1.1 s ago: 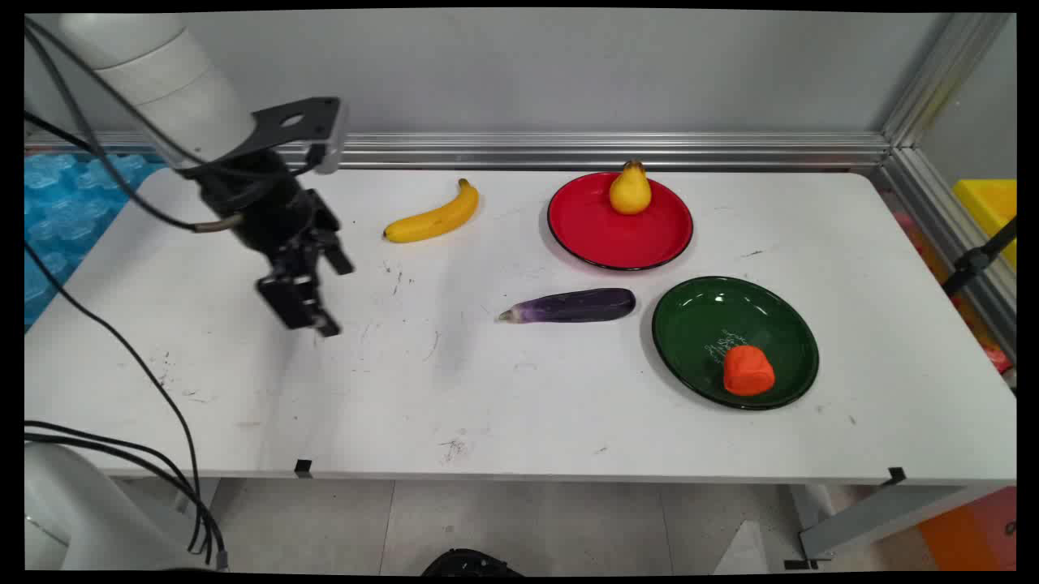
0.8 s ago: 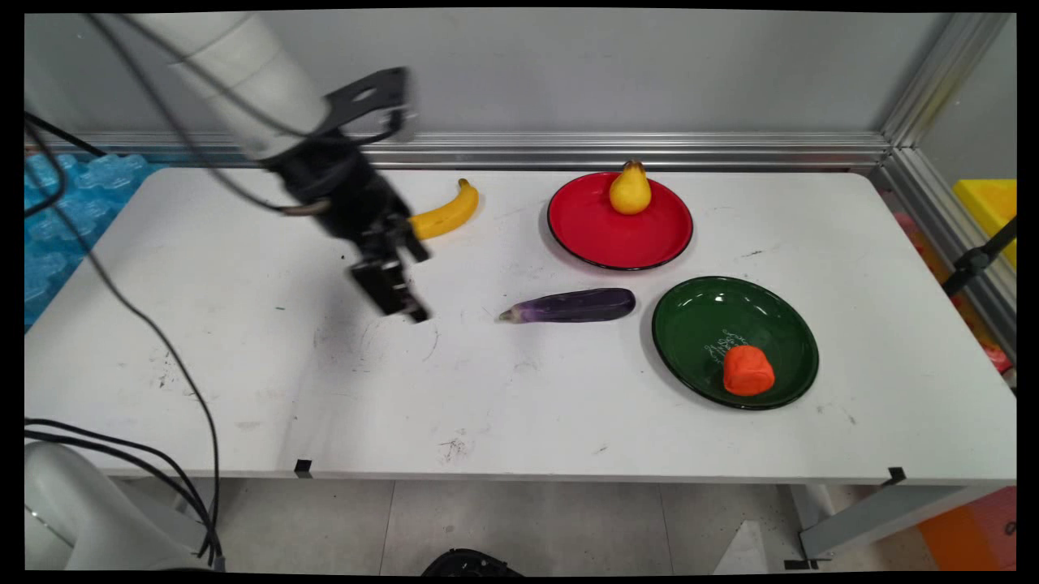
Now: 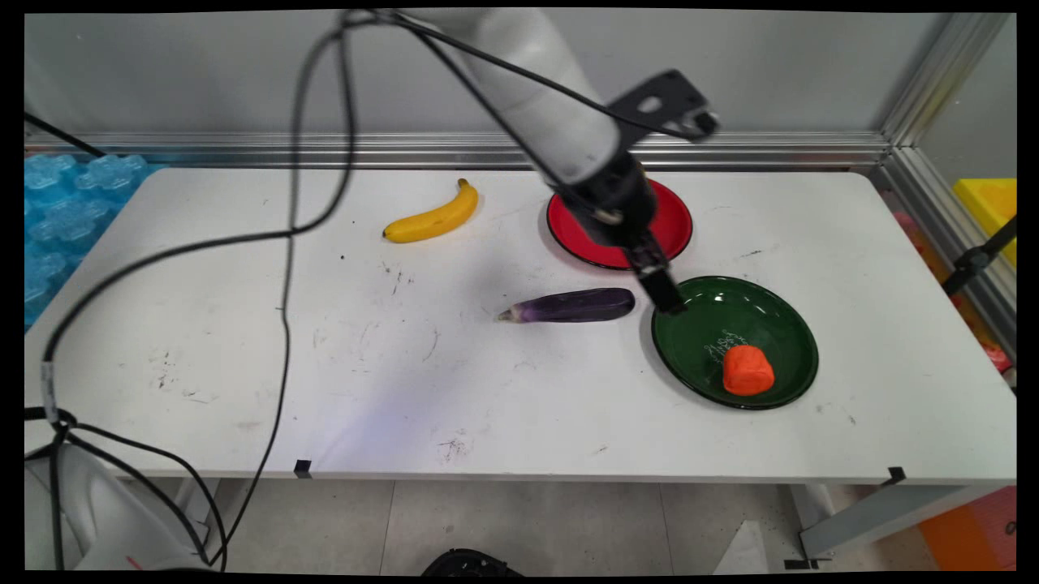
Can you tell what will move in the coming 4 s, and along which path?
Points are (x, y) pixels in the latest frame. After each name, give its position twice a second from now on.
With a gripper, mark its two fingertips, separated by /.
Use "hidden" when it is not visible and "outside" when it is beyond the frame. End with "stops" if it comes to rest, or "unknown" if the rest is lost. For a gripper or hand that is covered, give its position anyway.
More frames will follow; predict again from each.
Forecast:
orange fruit: (748, 370) (748, 370) (748, 370) (749, 368) (751, 360) (729, 342) (683, 320) (597, 330) (586, 346)
robot gripper: (674, 310)/(654, 255) (735, 345)/(716, 292) (748, 375)/(732, 324) (750, 385)/(739, 341) (751, 377)/(743, 344) (727, 358)/(720, 326) (678, 337)/(674, 306) (593, 347)/(593, 315) (583, 362)/(583, 331)

